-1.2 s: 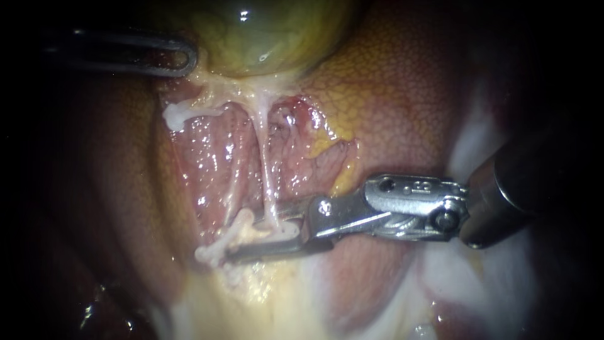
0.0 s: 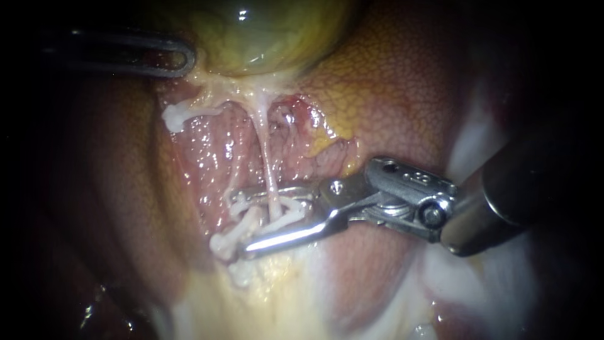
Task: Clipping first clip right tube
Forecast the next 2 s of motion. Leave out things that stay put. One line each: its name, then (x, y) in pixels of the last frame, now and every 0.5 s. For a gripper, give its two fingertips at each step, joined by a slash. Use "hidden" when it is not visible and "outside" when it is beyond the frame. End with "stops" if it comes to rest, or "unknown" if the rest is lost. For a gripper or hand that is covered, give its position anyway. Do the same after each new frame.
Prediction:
white surgical clip: (273, 216) (278, 223) (284, 250) (274, 238) (268, 230)
right gripper: (232, 197)/(244, 252) (235, 208)/(255, 260) (238, 231)/(261, 292) (231, 234)/(243, 265) (226, 235)/(232, 249)

